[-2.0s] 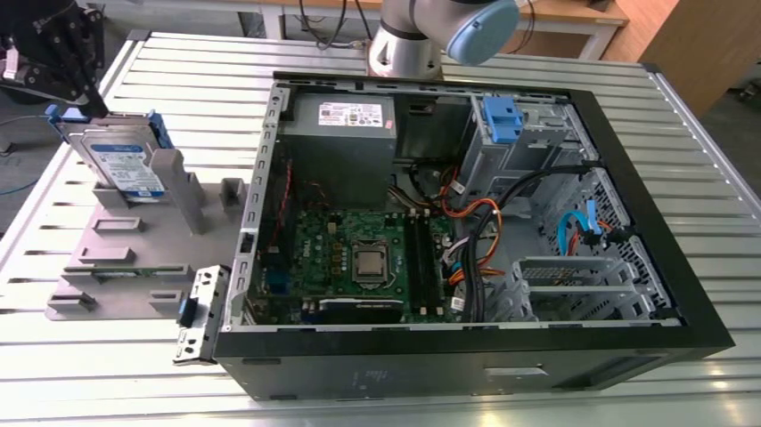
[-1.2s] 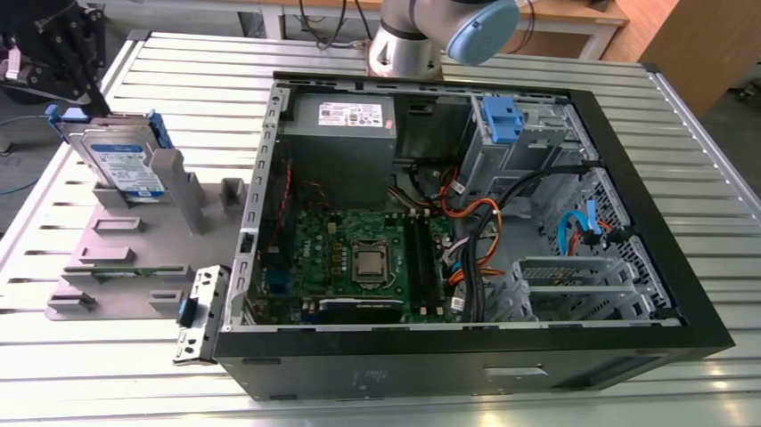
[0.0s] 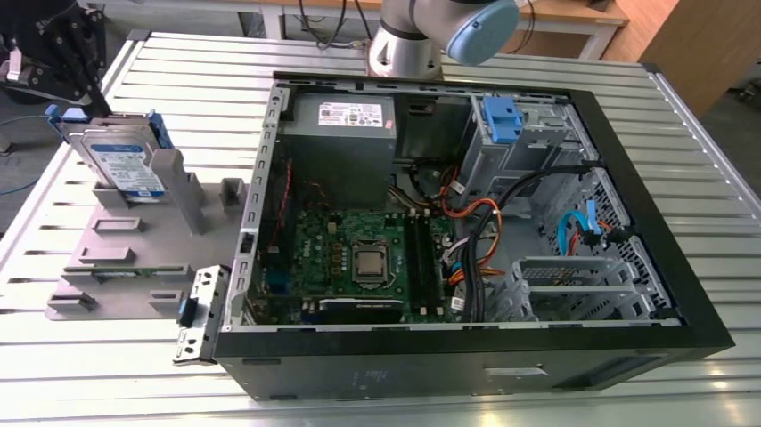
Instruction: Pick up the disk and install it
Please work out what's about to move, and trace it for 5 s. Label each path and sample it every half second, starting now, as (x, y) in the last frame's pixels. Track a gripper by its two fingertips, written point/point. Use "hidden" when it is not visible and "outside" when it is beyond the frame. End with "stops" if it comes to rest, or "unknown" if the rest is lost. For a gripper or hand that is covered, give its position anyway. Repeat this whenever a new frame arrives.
gripper: (104, 118)/(103, 118) (104, 118)/(104, 118) (104, 118)/(104, 118) (104, 118)/(104, 119) (108, 114)/(100, 123) (111, 108)/(96, 128) (114, 102)/(91, 132) (114, 100)/(90, 133) (115, 102)/(91, 134) (117, 105)/(93, 137) (119, 108)/(96, 140)

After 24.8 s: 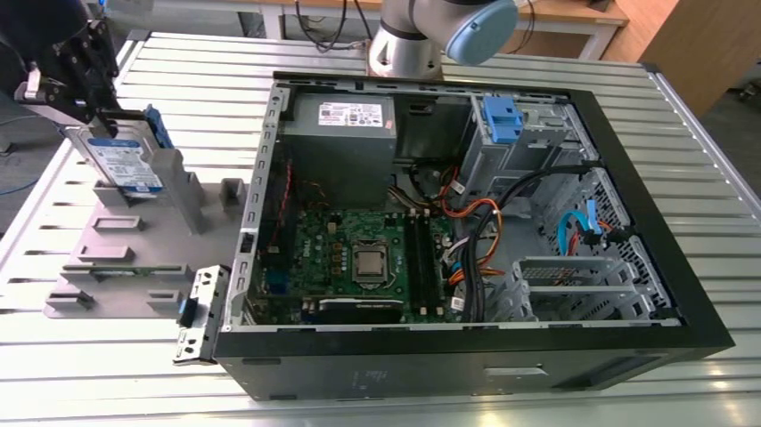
hard disk in blue caddy: (120, 151) (116, 145) (113, 139) (110, 134) (107, 130) (105, 126) (104, 125) (104, 124) (103, 123) (100, 119) (94, 108)
gripper: (118, 122)/(110, 137) (114, 114)/(105, 129) (110, 108)/(102, 123) (110, 108)/(101, 123) (106, 100)/(96, 116) (100, 91)/(90, 106) (100, 91)/(90, 106) (100, 90)/(90, 106) (100, 90)/(90, 106) (97, 86)/(87, 101) (88, 70)/(77, 86)

